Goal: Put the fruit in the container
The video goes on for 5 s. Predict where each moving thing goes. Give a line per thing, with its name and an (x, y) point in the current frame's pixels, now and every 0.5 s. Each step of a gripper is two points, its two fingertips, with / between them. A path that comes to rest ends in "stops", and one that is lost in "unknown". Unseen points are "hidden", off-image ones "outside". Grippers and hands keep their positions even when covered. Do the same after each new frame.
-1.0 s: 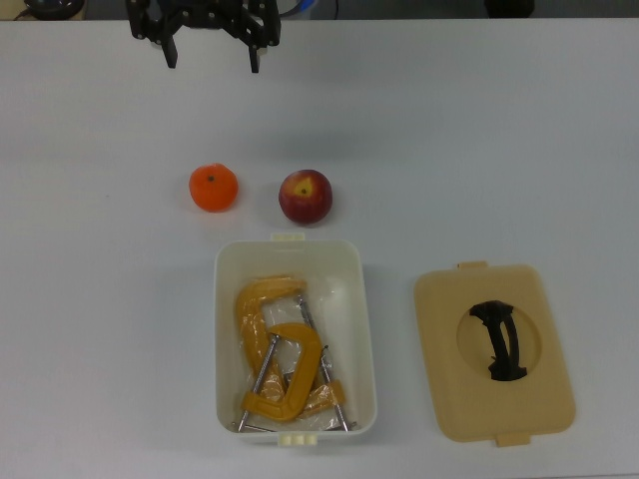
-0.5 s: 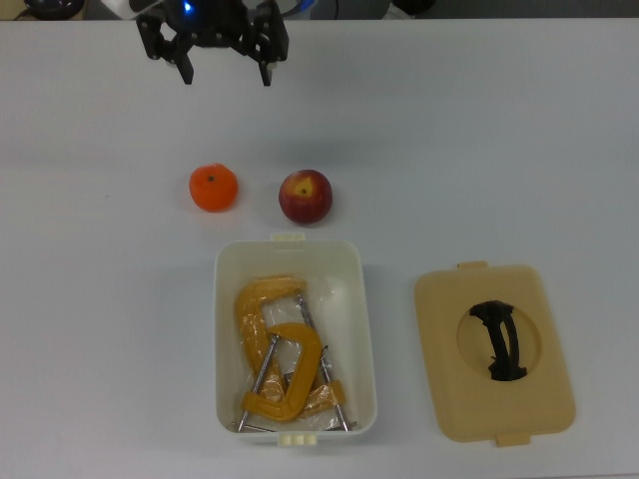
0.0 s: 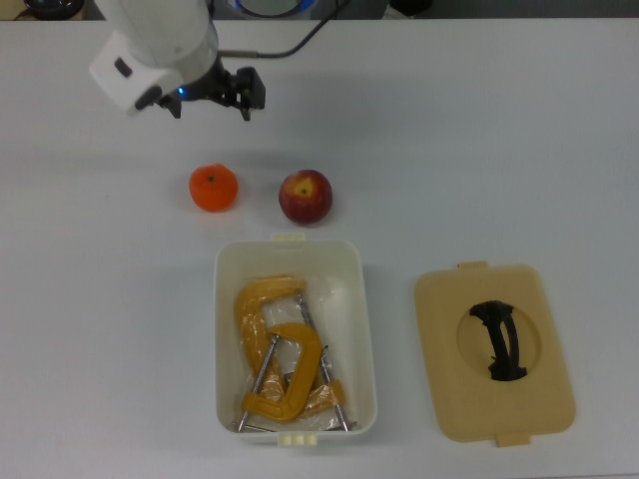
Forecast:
orange: (214, 188) (212, 188) (210, 189) (208, 190) (207, 190) (204, 186) (225, 235) (257, 285) (277, 303) stops
gripper: (181, 113)/(245, 115) (176, 152)/(233, 156) (176, 177)/(231, 184) (180, 181)/(234, 189) (186, 188)/(230, 195) (179, 184)/(232, 190) (186, 236)/(247, 249) (220, 271)/(288, 286) (284, 191)/(347, 200) (281, 187)/(337, 185) (275, 191)/(325, 189)

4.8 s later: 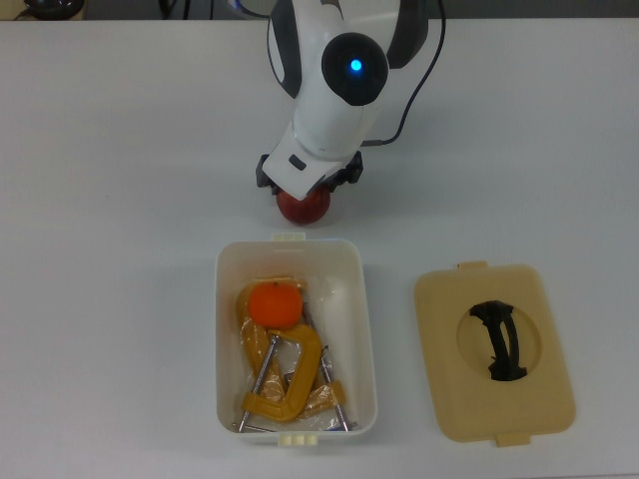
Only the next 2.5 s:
red apple: (303, 198) (303, 202) (311, 233) (314, 277) (330, 329) (332, 328)
gripper: (276, 190)/(329, 188) (269, 187)/(325, 186) (281, 223)/(344, 222) (266, 260)/(331, 264) (239, 225)/(311, 236) (237, 106)/(308, 115)

